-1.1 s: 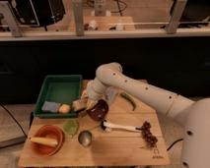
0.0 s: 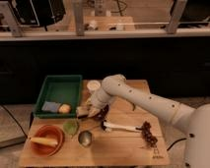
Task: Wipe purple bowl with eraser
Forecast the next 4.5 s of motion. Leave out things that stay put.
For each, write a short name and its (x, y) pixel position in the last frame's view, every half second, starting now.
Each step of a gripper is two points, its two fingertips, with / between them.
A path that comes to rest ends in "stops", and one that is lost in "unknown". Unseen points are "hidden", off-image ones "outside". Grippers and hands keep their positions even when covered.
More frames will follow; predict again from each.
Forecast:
wooden block eraser: (83, 112) (86, 111) (89, 111) (87, 107) (85, 103) (87, 107) (90, 111) (91, 113) (89, 108) (83, 109)
robot's right gripper: (87, 113)/(87, 111) (90, 114)/(89, 113) (93, 112)/(93, 111) (93, 106)/(93, 105) (88, 104)/(88, 102) (84, 110)/(83, 109) (90, 116)/(90, 115) (97, 113)/(96, 112) (93, 107)/(93, 106) (87, 109)/(86, 108)

